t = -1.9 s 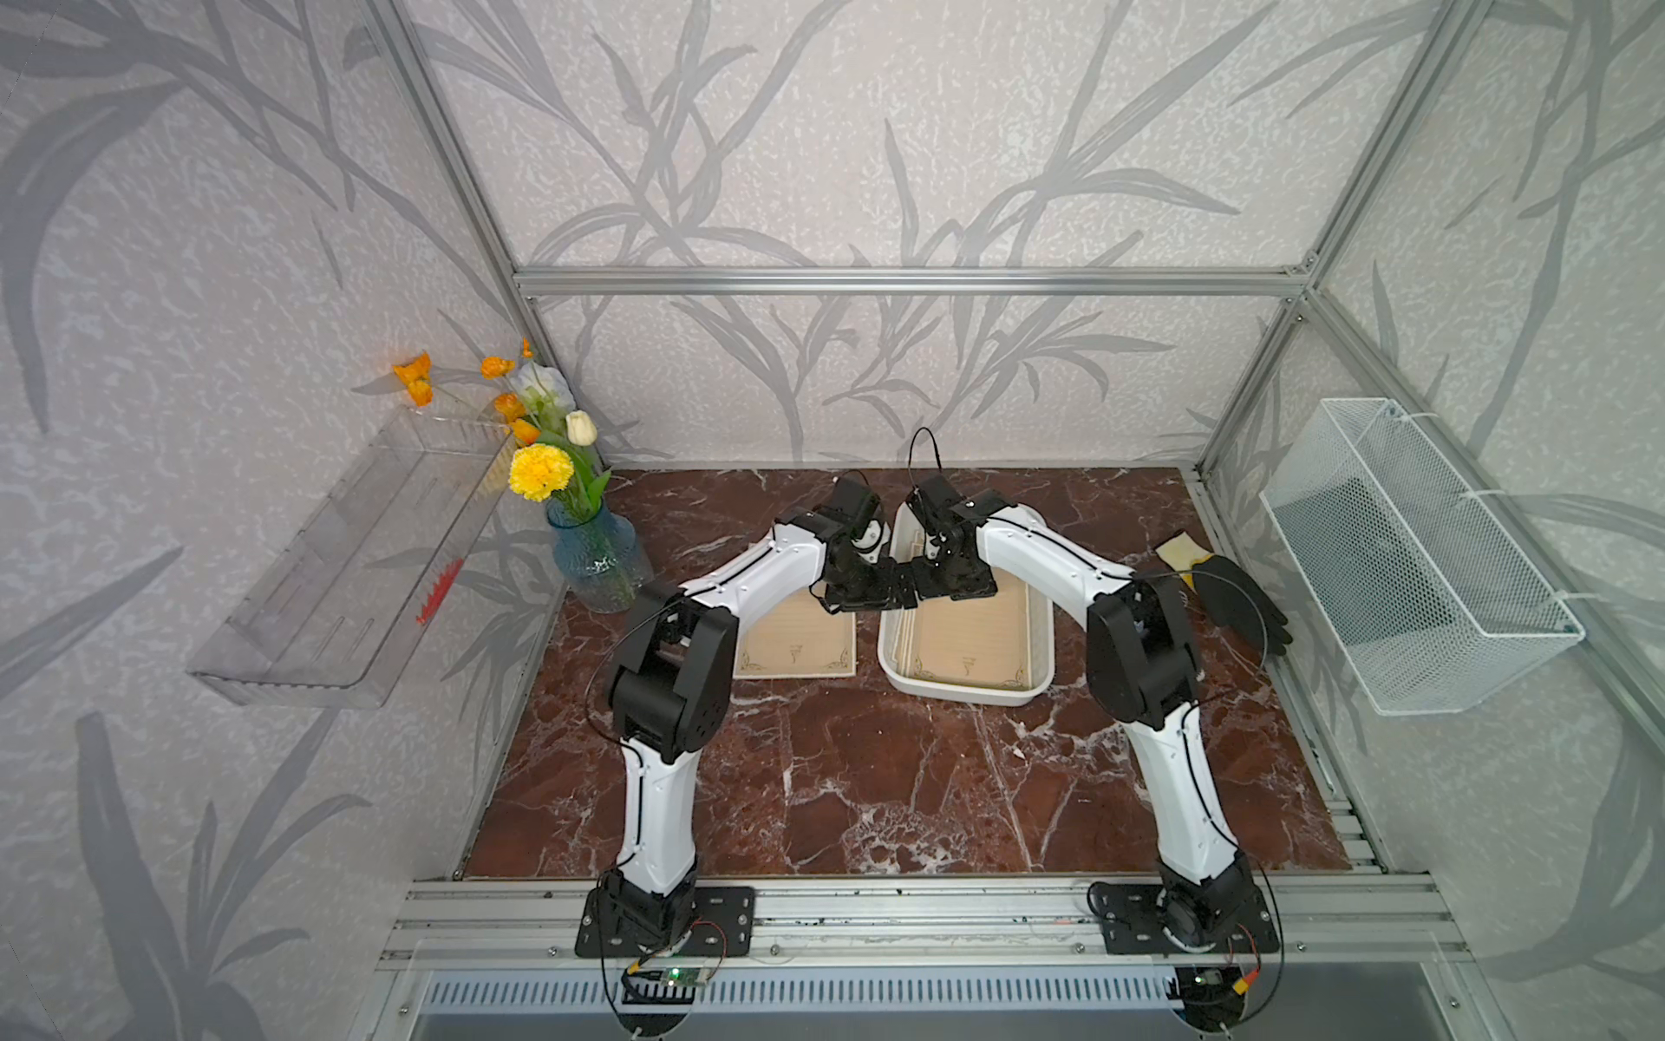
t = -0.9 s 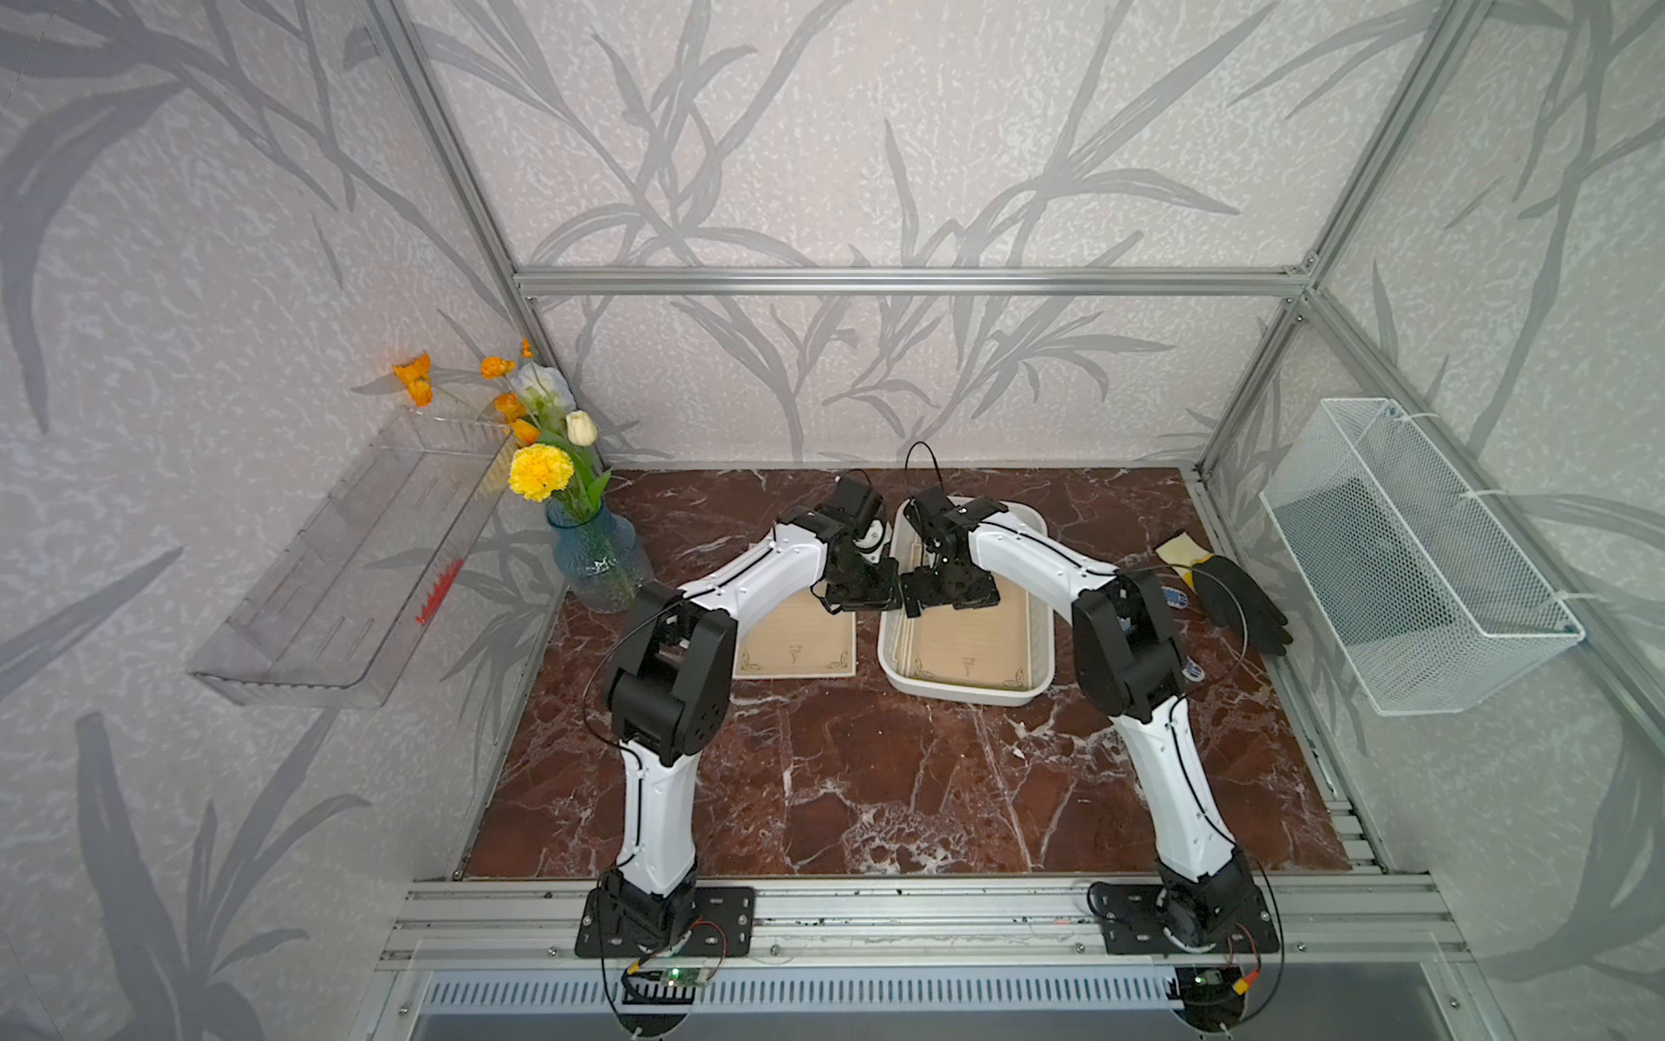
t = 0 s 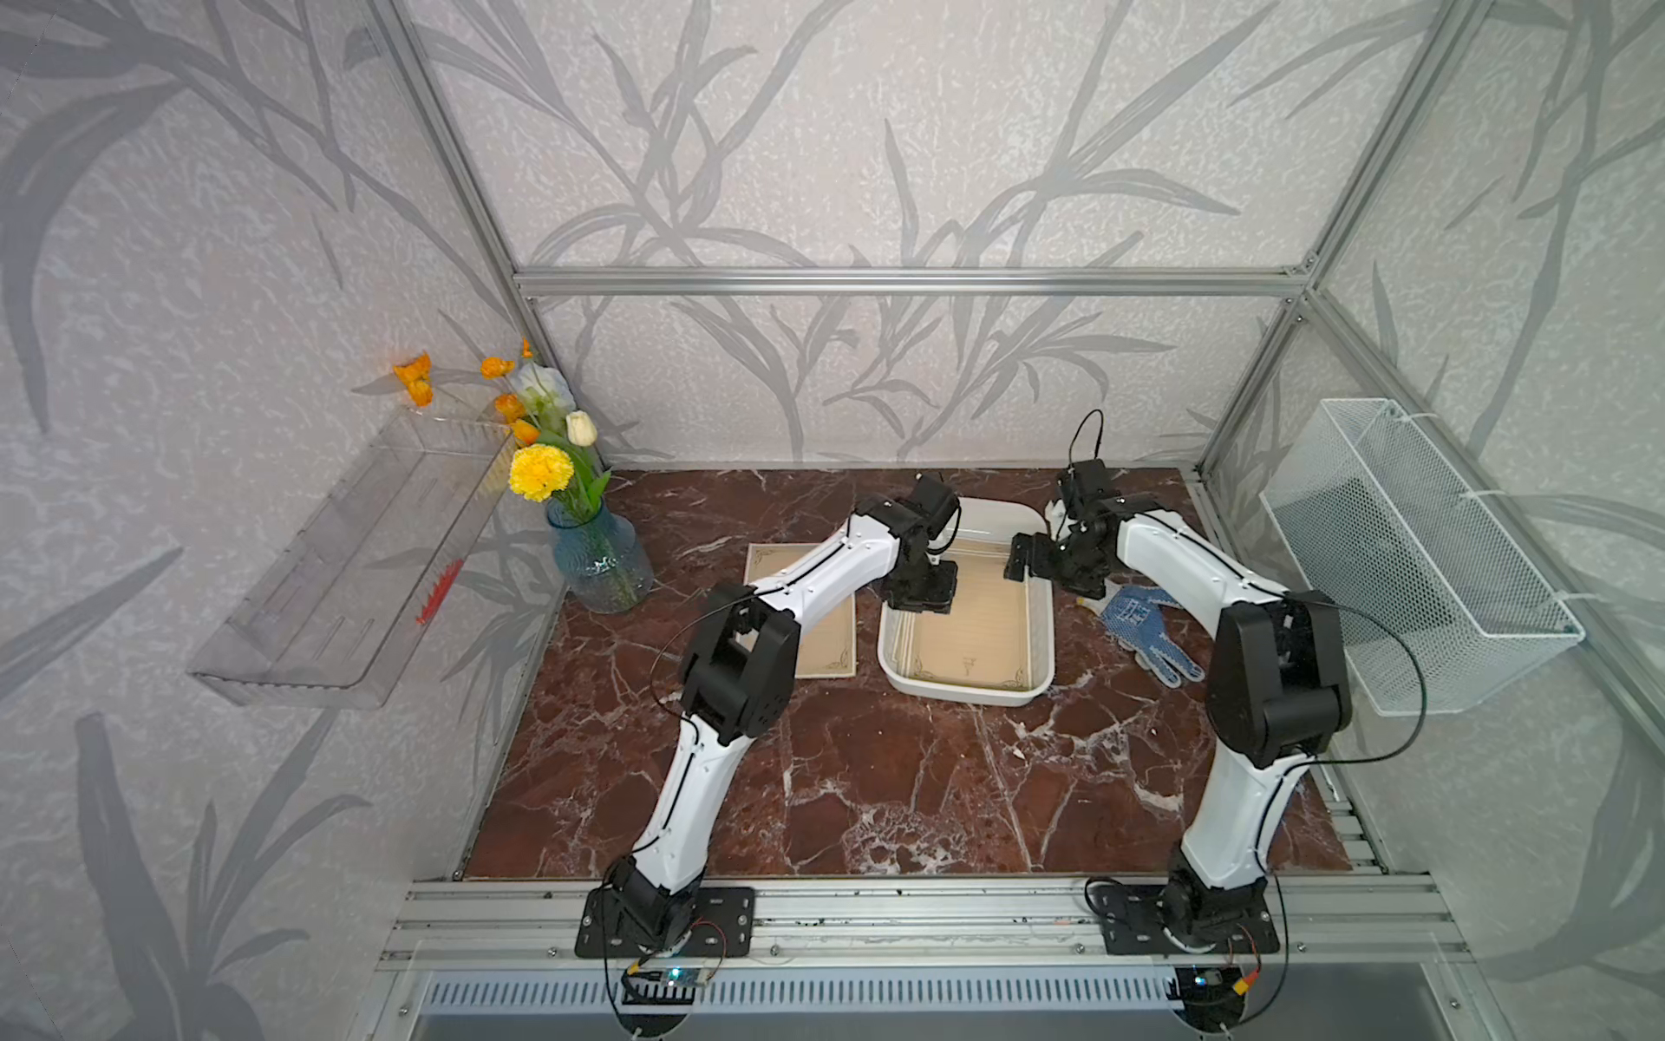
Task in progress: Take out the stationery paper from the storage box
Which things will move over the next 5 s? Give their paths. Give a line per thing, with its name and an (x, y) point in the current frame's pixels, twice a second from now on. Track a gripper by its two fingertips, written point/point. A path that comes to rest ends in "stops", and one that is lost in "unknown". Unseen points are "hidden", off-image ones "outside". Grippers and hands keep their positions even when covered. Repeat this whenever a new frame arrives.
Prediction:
robot's right gripper: (1006, 575)/(1062, 589) (996, 581)/(1049, 595) (993, 583)/(1044, 598) (992, 587)/(1041, 601) stops

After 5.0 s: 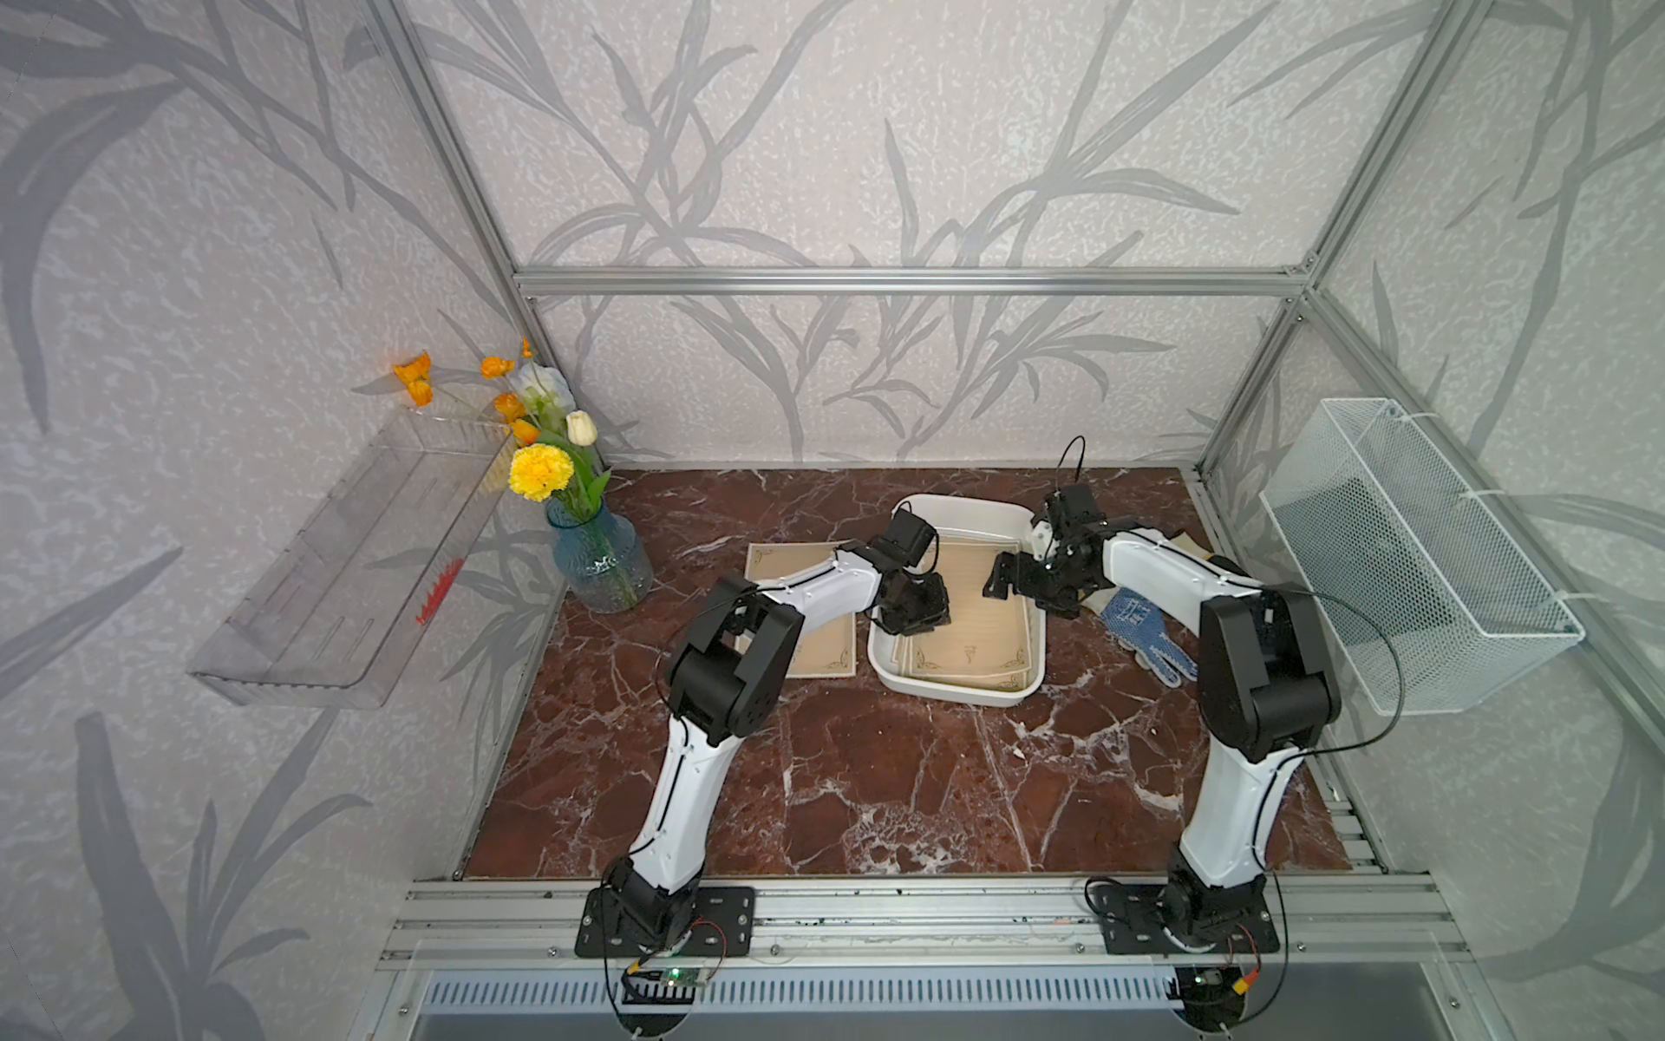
robot's left gripper: (932, 625)/(947, 619) (931, 624)/(945, 619) (920, 618)/(936, 613) (910, 597)/(927, 594) (854, 576)/(871, 573) (863, 605)/(878, 601) stops
robot's right gripper: (984, 594)/(1032, 608) (992, 589)/(1044, 602) (987, 570)/(1041, 577) (966, 575)/(1020, 578) (951, 600)/(1004, 604) (919, 599)/(966, 610) (945, 580)/(1004, 582) (968, 607)/(1027, 609) (964, 615)/(1019, 623) stops

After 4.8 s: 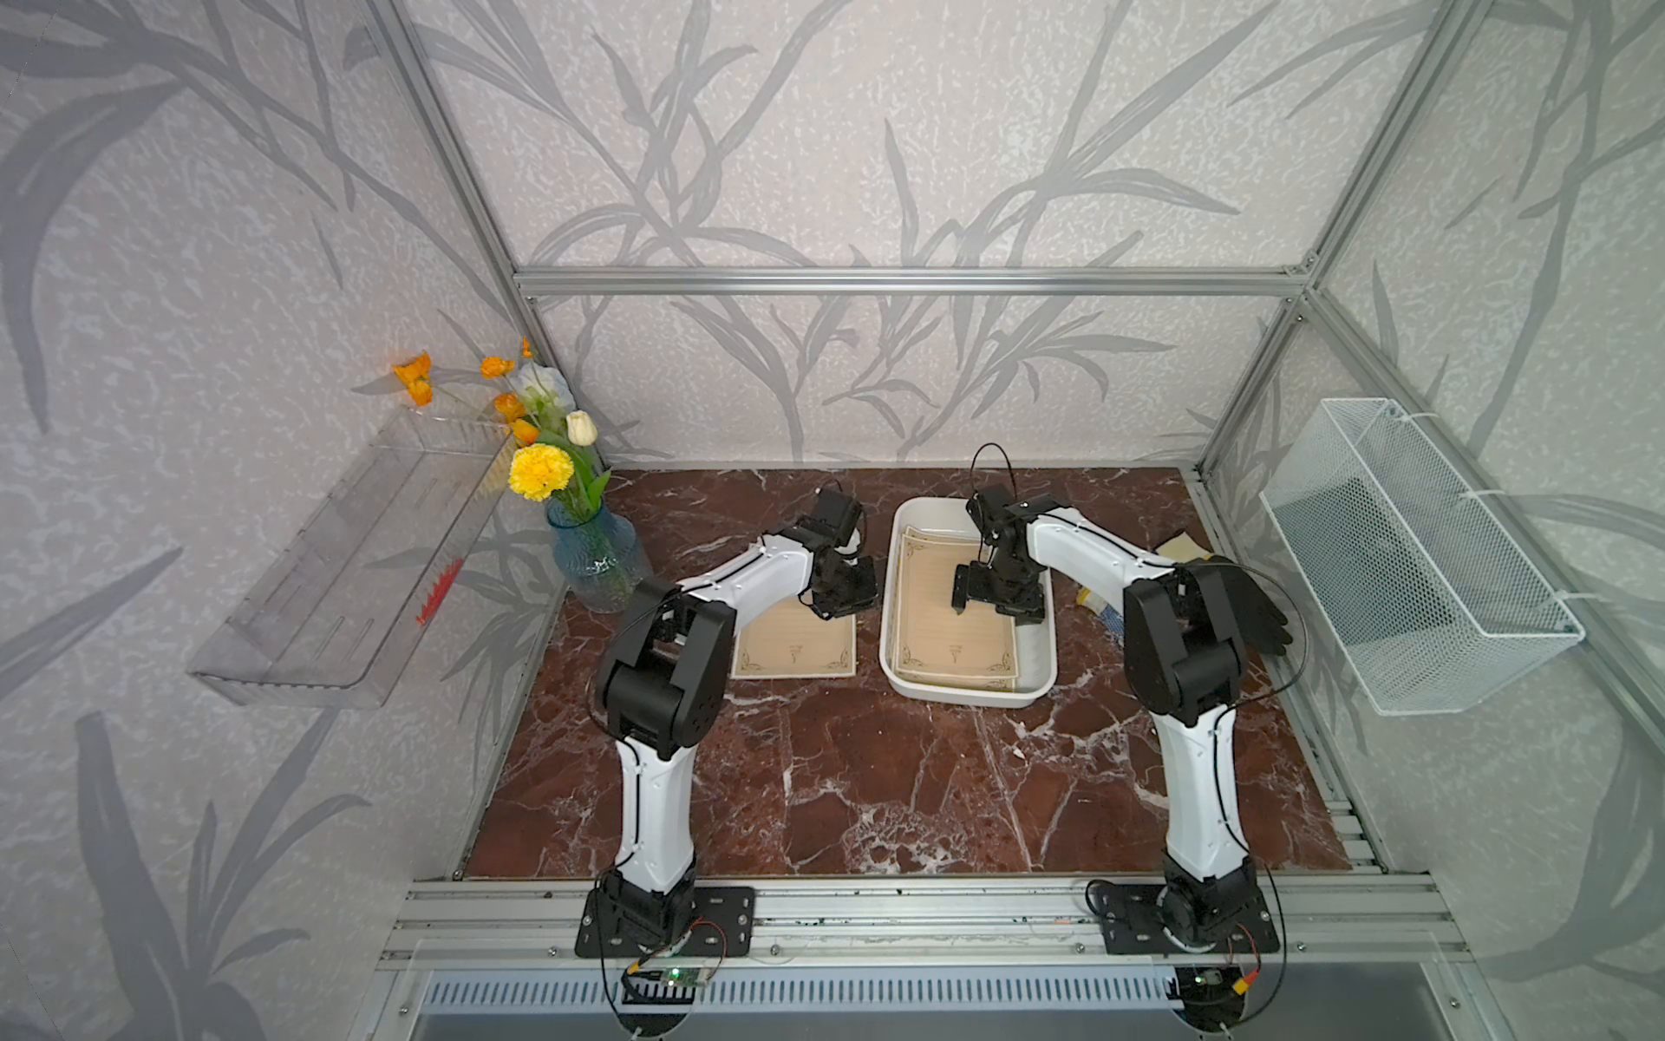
robot's left gripper: (866, 607)/(881, 603) (866, 607)/(882, 603) (867, 608)/(882, 604) (867, 608)/(883, 604) (868, 612)/(883, 608) (869, 613)/(884, 608) (869, 613)/(884, 608) (869, 613)/(884, 608) (842, 600)/(866, 593) (870, 568)/(892, 557) (877, 583)/(896, 579)
robot's right gripper: (961, 611)/(1015, 622) (962, 616)/(1016, 628) (961, 613)/(1017, 626) (963, 627)/(1018, 640) (962, 619)/(1016, 634) (961, 619)/(998, 631) (962, 624)/(993, 639) (968, 623)/(988, 635) (963, 611)/(981, 623) stops

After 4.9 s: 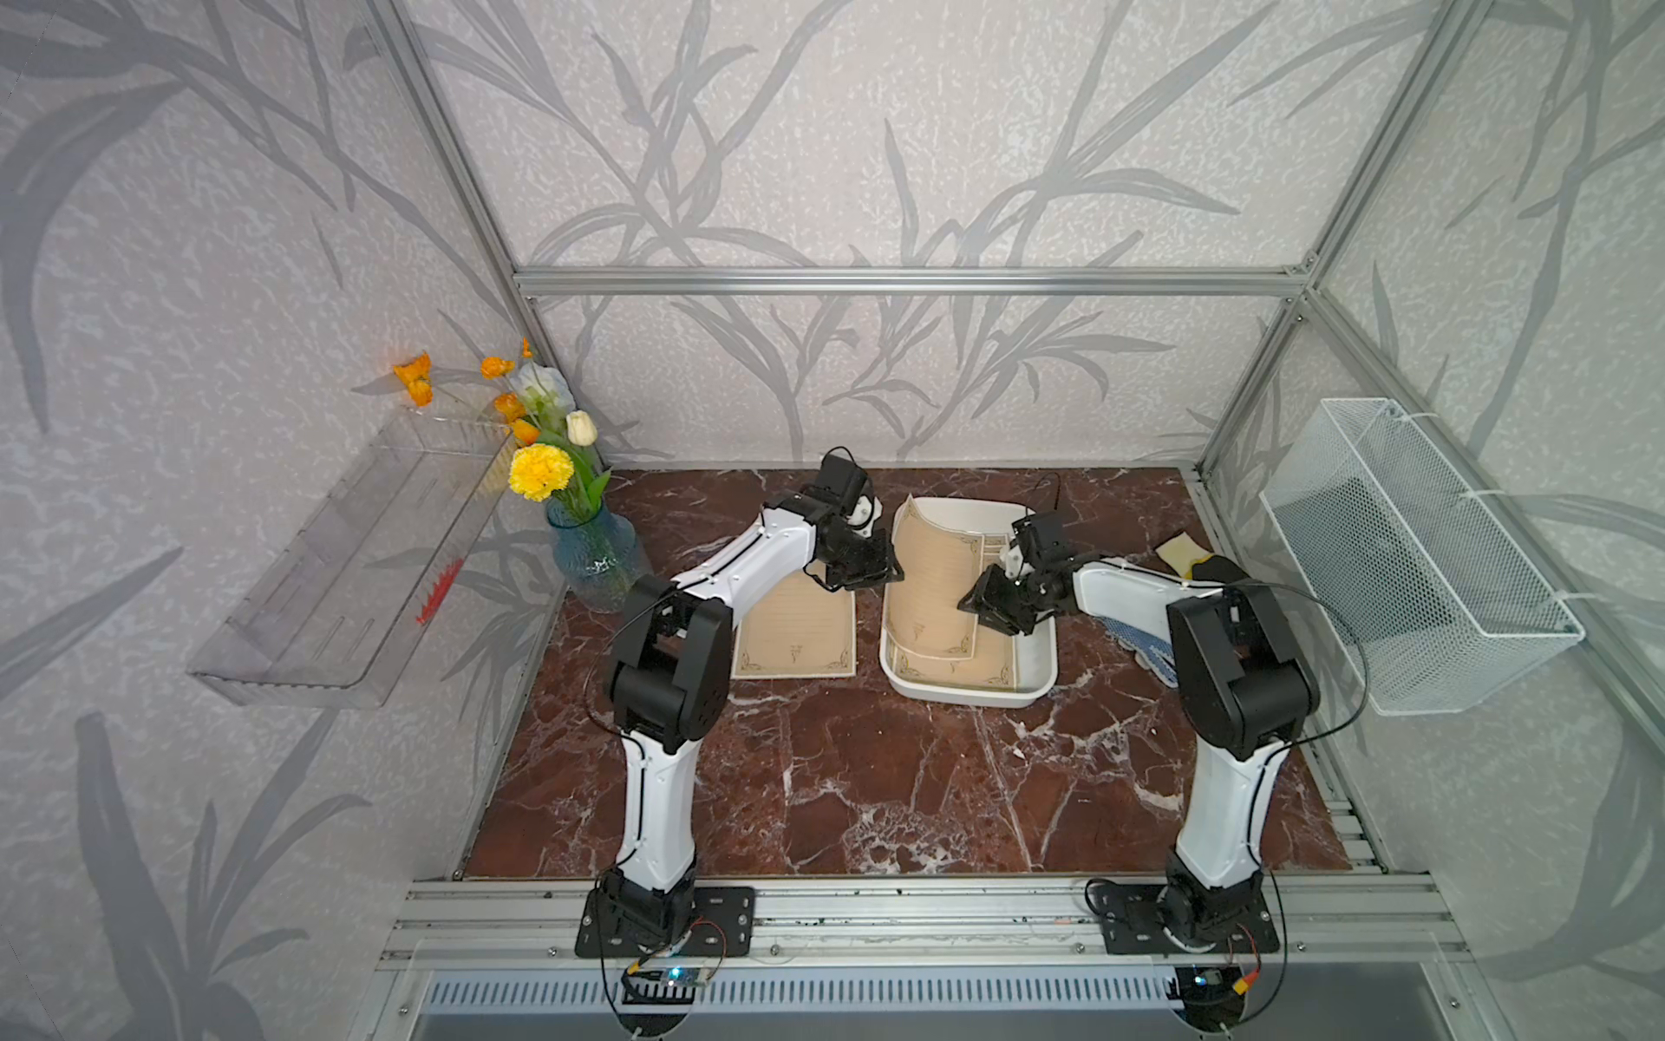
beige stationery paper sheet: (934, 580) (934, 580) (933, 580) (938, 570) (960, 512) (931, 429) (918, 461) (937, 445) (921, 458) (850, 495) (810, 543)
robot's left gripper: (883, 580)/(900, 576) (873, 585)/(889, 582) (877, 589)/(890, 587) (875, 589)/(891, 587) (835, 497)/(862, 491) (858, 449)/(875, 446) (858, 461)/(864, 476) (869, 485)/(871, 499) (872, 498)/(872, 498) (808, 485)/(809, 485) (780, 550)/(781, 550)
robot's right gripper: (960, 606)/(978, 619) (959, 606)/(976, 620) (962, 613)/(971, 620) (969, 611)/(970, 612) (961, 488)/(962, 488) (979, 492)/(980, 490) (1024, 500)/(1025, 498) (1035, 495)/(1035, 494) (1023, 520)/(1034, 492) (1011, 504)/(1051, 471) (1000, 508)/(1041, 482)

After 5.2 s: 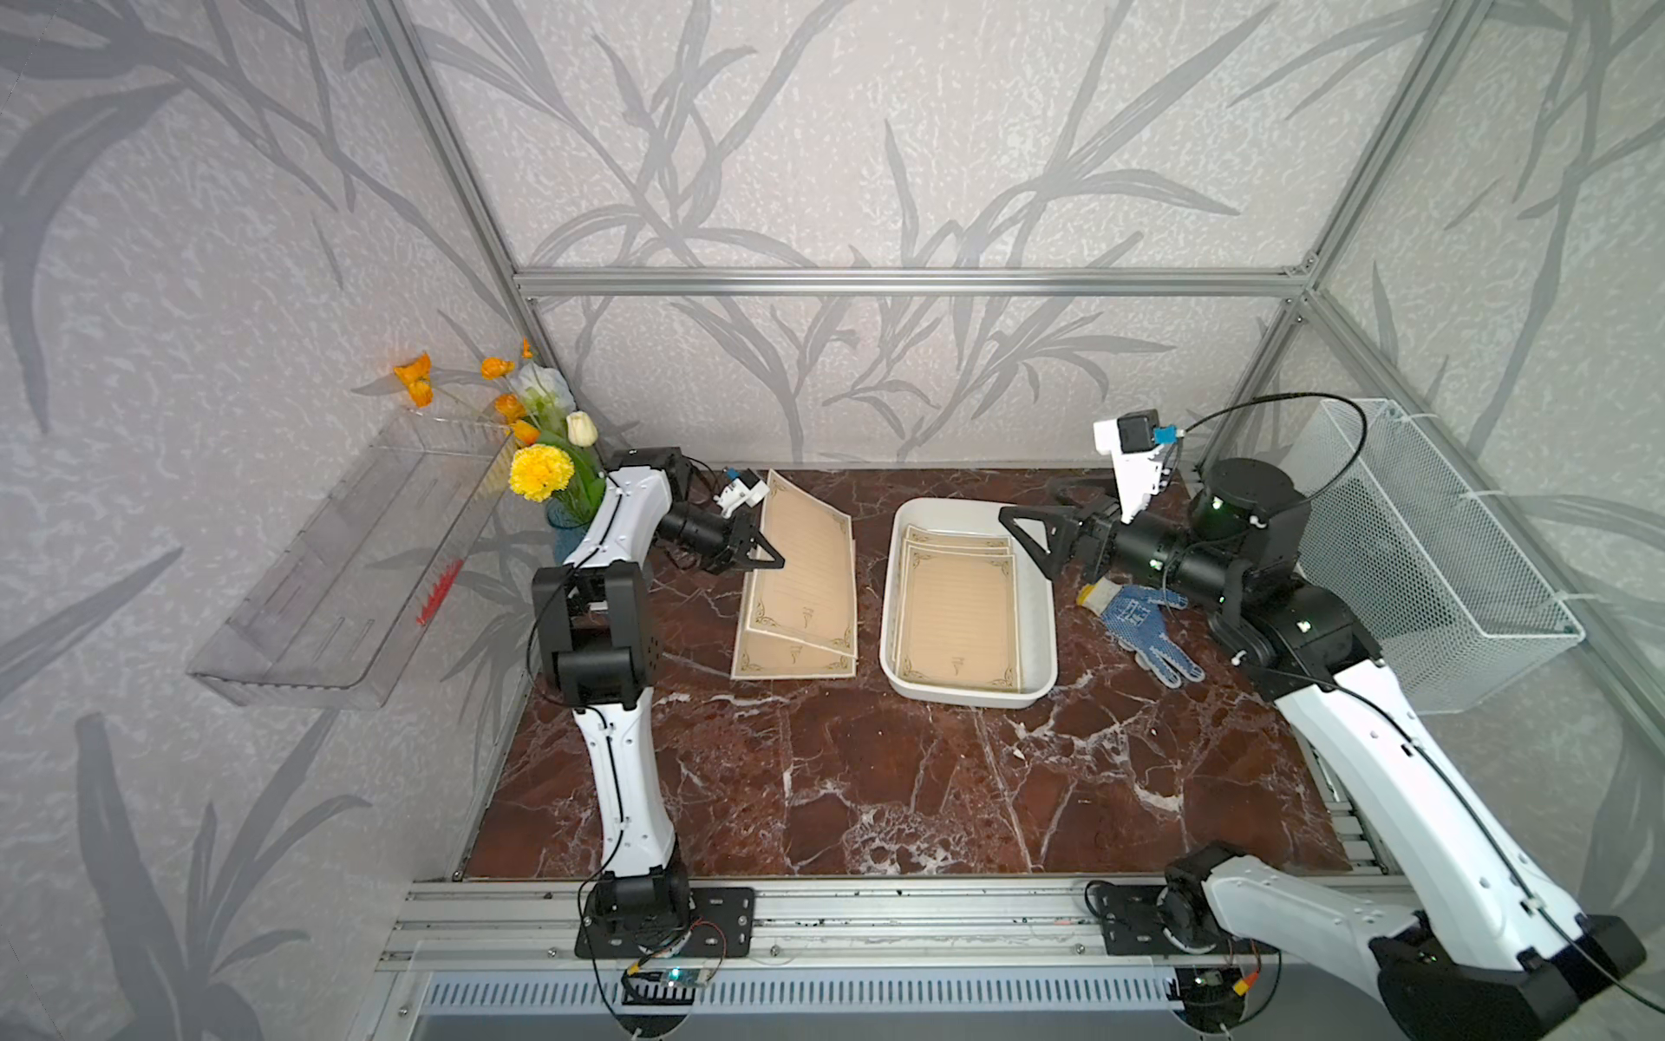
beige stationery paper sheet: (801, 565) (799, 588) (805, 598) (811, 608) stops
robot's left gripper: (784, 563)/(784, 562) (776, 582)/(777, 582) (774, 590)/(775, 590) (757, 601)/(773, 593) (746, 586)/(766, 581) (804, 536)/(836, 538) (849, 577)/(884, 577) (859, 591)/(891, 589) (867, 603)/(900, 601) (871, 607)/(902, 605) (878, 615)/(909, 614)
robot's right gripper: (1003, 511)/(1047, 485) (1001, 528)/(1048, 506) (1006, 532)/(1053, 510) (1006, 535)/(1054, 514) (992, 547)/(1039, 533) (999, 583)/(1049, 576) (1002, 608)/(1038, 606) (1002, 621)/(1032, 621) (996, 623)/(1030, 623) stops

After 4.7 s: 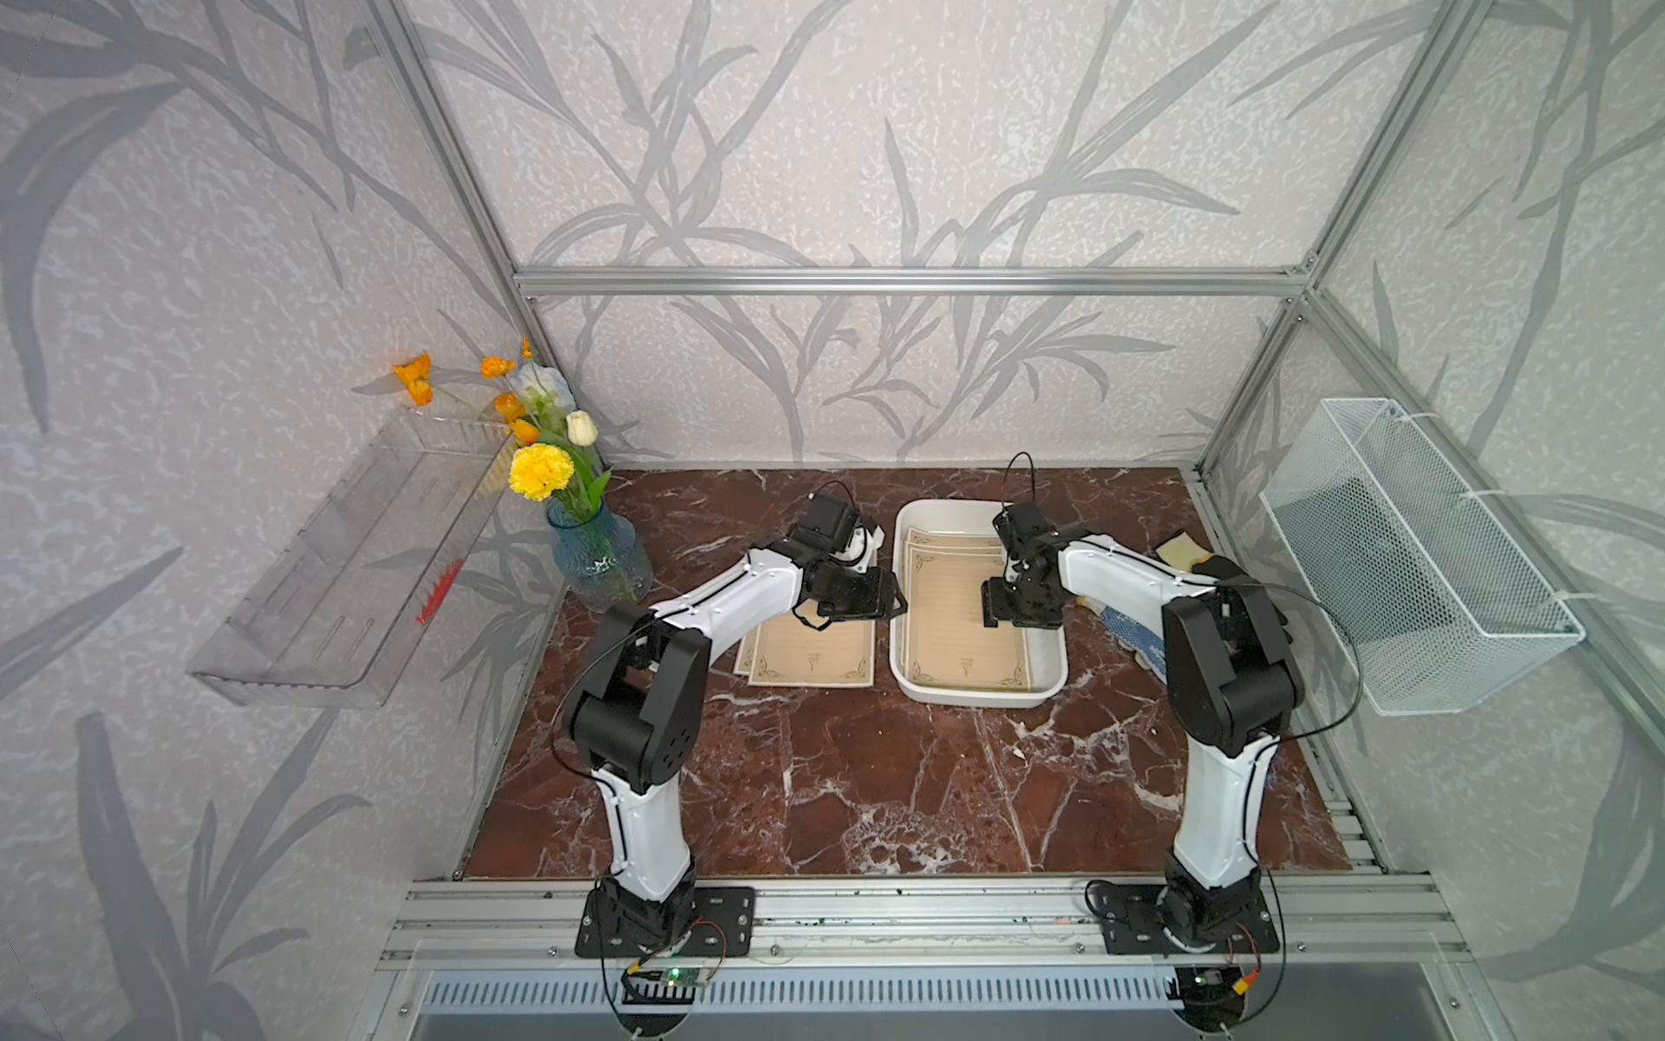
robot's right gripper: (988, 621)/(1029, 623) (988, 622)/(1029, 624) (987, 623)/(1023, 624) (990, 611)/(1010, 612) (979, 610)/(1006, 612) (969, 611)/(1012, 614) (977, 610)/(1025, 611) (967, 618)/(1016, 618) (954, 607)/(1003, 607) (936, 589)/(990, 586) (911, 612)/(965, 608)

